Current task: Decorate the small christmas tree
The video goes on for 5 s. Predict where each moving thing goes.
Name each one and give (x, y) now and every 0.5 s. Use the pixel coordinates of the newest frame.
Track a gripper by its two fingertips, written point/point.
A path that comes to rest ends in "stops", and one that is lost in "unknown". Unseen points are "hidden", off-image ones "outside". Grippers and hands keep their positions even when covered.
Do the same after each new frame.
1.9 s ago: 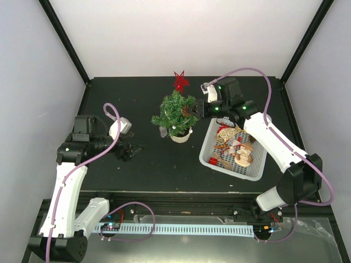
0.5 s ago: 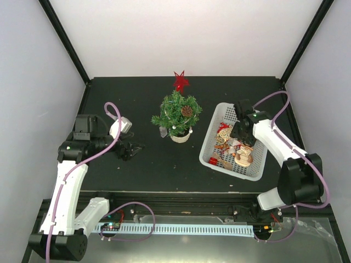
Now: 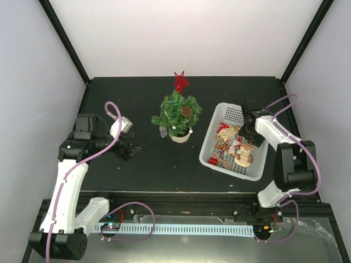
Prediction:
robot's right gripper: (246, 136)/(257, 143) (236, 136)/(245, 143) (243, 132)/(254, 138) (244, 134)/(254, 140) (236, 126)/(246, 132) (242, 130)/(253, 136) (244, 132)/(255, 138) (250, 134)/(258, 139) (252, 133)/(258, 137) (253, 134)/(258, 138) (253, 129)/(258, 133)

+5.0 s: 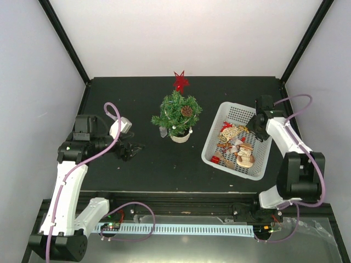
brown pine cone: hidden hidden (224, 132) (224, 132) (224, 132) (224, 131) (227, 129) (233, 125) (220, 114) (194, 104) hidden
robot's right gripper: (253, 130)/(258, 133) (240, 119)/(247, 122) (228, 110)/(237, 112) (224, 125)/(237, 131) (222, 129)/(232, 136) (222, 130)/(228, 135) (223, 130)/(228, 133) (232, 123)/(237, 126) (222, 116)/(229, 117) (194, 105)/(202, 104) (171, 101)/(179, 99)

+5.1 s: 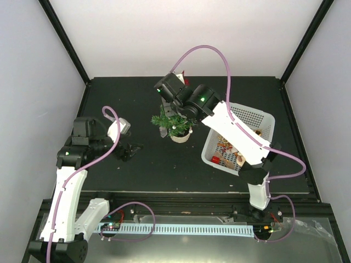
robot's right gripper: (170, 102)/(178, 100) (169, 106)/(177, 104) (171, 107)/(179, 105) (173, 104)/(182, 102) (201, 100)/(213, 100) (217, 127)/(229, 128) (216, 135)/(227, 137) (230, 140)/(239, 145) (227, 138)/(234, 142) (230, 140)/(232, 141) (236, 135)/(239, 136)

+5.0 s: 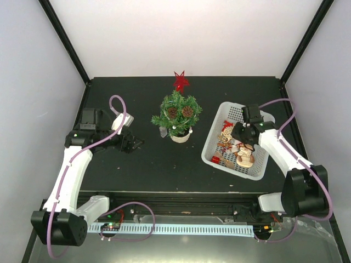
white lace bow: (236, 146) (236, 146) (235, 145) (235, 143) (235, 136) (230, 124) (229, 119) (233, 117) (223, 115) (192, 116) (169, 130)
robot's left gripper: (131, 133)/(143, 141) (131, 133)/(143, 141) (131, 133)/(143, 141) (131, 133)/(143, 141) (131, 132)/(143, 141) (130, 132)/(143, 141) (130, 132)/(142, 142) (130, 132)/(143, 142) (140, 134)/(148, 147) (151, 140)/(152, 156) (152, 144)/(152, 159)
robot's right gripper: (236, 135)/(239, 136) (230, 137)/(236, 140) (229, 139)/(232, 141) (230, 139)/(231, 139) (236, 132)/(237, 132) (233, 119)/(233, 119) (229, 118)/(230, 119) (242, 108)/(242, 109) (226, 113)/(227, 114) (197, 114)/(197, 114) (172, 129)/(172, 129)

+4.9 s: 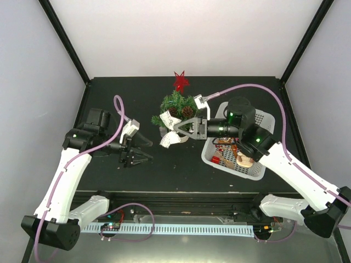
white lace bow: (171, 129) (158, 137) (148, 145) (141, 143) (135, 135) (133, 135) stops
silver berry sprig: hidden hidden hidden hidden (162, 122) (197, 101) (192, 112) (196, 104) (199, 102) (197, 104) (197, 107)
robot's left gripper: (152, 144)/(152, 159) (152, 144)/(151, 160) (151, 151)/(151, 154) (151, 151)/(151, 151) (139, 137)/(139, 137) (137, 136)/(137, 136) stops
robot's right gripper: (174, 128)/(175, 127) (160, 136)/(160, 136) (148, 145)/(149, 145) (151, 140)/(152, 140) (161, 125)/(162, 125) (199, 102)/(200, 103) (188, 114)/(189, 114) (190, 107)/(192, 108) (201, 104)/(202, 105) (198, 105)/(198, 106) (196, 110)/(197, 111)

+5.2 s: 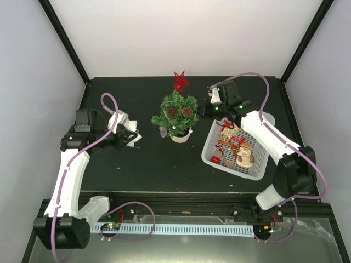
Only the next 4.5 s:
robot's right gripper: (196, 111)/(197, 111) (196, 111)/(198, 112) (199, 108)/(203, 110) (200, 108)/(205, 110) (203, 107)/(211, 110) (188, 116)/(198, 115) (172, 139)/(182, 137) (158, 139)/(167, 138) (163, 134)/(171, 133) (173, 136)/(181, 136)

